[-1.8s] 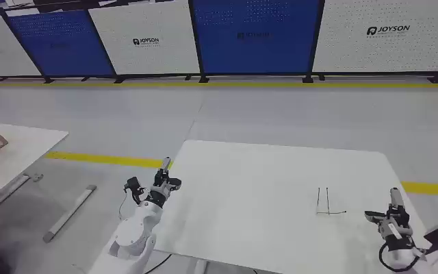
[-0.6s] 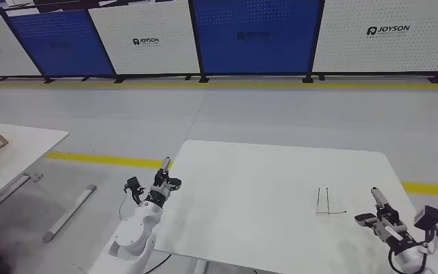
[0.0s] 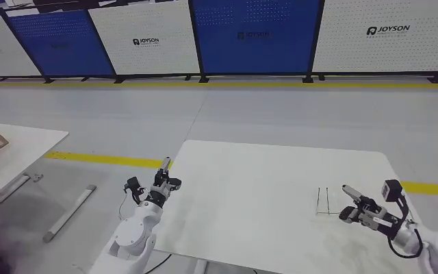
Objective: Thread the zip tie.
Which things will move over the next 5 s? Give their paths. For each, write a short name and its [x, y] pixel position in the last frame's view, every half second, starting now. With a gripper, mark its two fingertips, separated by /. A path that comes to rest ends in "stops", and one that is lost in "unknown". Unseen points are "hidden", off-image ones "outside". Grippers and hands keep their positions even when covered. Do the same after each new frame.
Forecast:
black zip tie: [331, 213] [331, 213] [331, 213] [331, 213] [331, 213] [331, 213] [331, 213] [332, 212] [334, 209] [335, 207] [338, 200]
robot's right gripper: [345, 186]/[341, 212] [342, 185]/[340, 211] [348, 190]/[355, 210] [339, 194]/[353, 213] [333, 198]/[353, 219] [333, 196]/[353, 218] [337, 201]/[350, 215] [339, 207]/[348, 216] [340, 209]/[346, 214] [344, 210]/[345, 210] [360, 200]/[360, 200]

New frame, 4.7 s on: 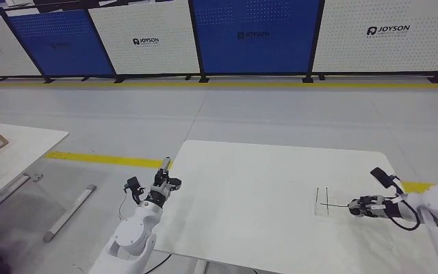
black zip tie: [336, 206] [339, 197] [343, 188] [334, 187] [322, 188] [310, 187] [307, 186] [295, 181] [282, 176] [277, 174] [277, 169]
robot's left gripper: [176, 179]/[168, 156] [176, 179]/[168, 156] [176, 179]/[168, 156] [176, 179]/[168, 156] [176, 179]/[168, 156] [176, 179]/[168, 156] [176, 179]/[168, 156] [176, 179]/[168, 156] [178, 179]/[169, 155] [190, 185]/[184, 157] [201, 191]/[193, 160]
robot's right gripper: [348, 206]/[348, 207] [360, 200]/[360, 200] [360, 195]/[360, 195] [338, 190]/[338, 190] [338, 190]/[338, 190] [323, 189]/[323, 189] [322, 189]/[322, 189] [305, 188]/[305, 188] [297, 176]/[297, 176] [288, 174]/[288, 174] [286, 168]/[286, 168]

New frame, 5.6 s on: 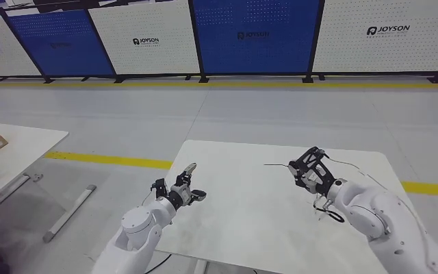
black zip tie: [277, 164] [270, 167] [263, 169] [258, 173] [256, 177] [253, 180] [250, 181] [248, 177] stops
robot's left gripper: [202, 192]/[194, 161] [202, 192]/[194, 161] [202, 192]/[194, 161] [202, 192]/[194, 161] [207, 193]/[198, 161] [222, 197]/[213, 163] [232, 197]/[224, 162] [240, 197]/[230, 162] [245, 194]/[233, 158] [248, 191]/[238, 162] [246, 176]/[245, 175]
robot's right gripper: [287, 166]/[288, 166] [277, 169]/[277, 168] [276, 168]/[277, 168] [266, 177]/[267, 176] [265, 177]/[265, 177] [258, 182]/[258, 182] [257, 181]/[257, 181] [255, 178]/[255, 177] stops

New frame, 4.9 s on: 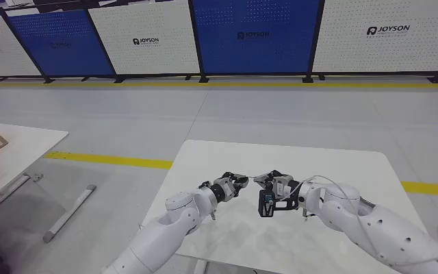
robot's right gripper: [255, 178]/[255, 177] [255, 178]/[255, 177] [269, 204]/[283, 168] [268, 205]/[286, 169] [259, 193]/[279, 177] [263, 190]/[279, 185] [272, 183]/[276, 194] [265, 185]/[266, 200] [263, 187]/[265, 202] [261, 185]/[263, 198] [258, 188]/[259, 194]

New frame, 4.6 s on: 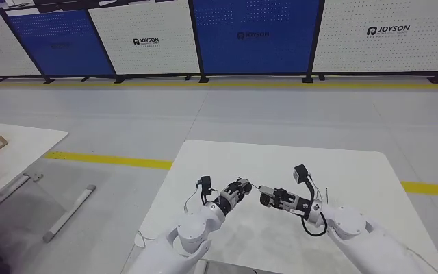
black zip tie: [249, 183] [250, 185] [250, 187] [250, 189] stops
robot's left gripper: [248, 179]/[248, 179] [249, 181]/[249, 180] [250, 181]/[250, 180] [246, 192]/[250, 171] [247, 202]/[248, 176] [250, 206]/[253, 181] [250, 201]/[252, 177] [253, 198]/[255, 185] [255, 192]/[255, 192] [253, 197]/[254, 184] [255, 191]/[255, 191]

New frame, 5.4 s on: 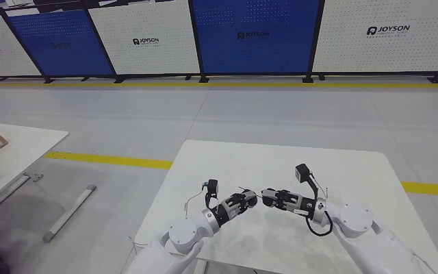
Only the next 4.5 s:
black zip tie: [251, 192] [250, 195] [242, 175] [230, 160] [224, 160] [234, 185] [232, 185] [221, 169] [221, 171] [235, 201]
robot's left gripper: [255, 192]/[255, 191] [253, 193]/[253, 193] [246, 174]/[246, 174] [235, 159]/[235, 159] [225, 153]/[224, 153] [239, 190]/[240, 189] [241, 194]/[241, 194] [219, 157]/[219, 157] [228, 168]/[228, 168] [239, 199]/[239, 199]
robot's right gripper: [261, 192]/[262, 194] [279, 179]/[281, 195] stops

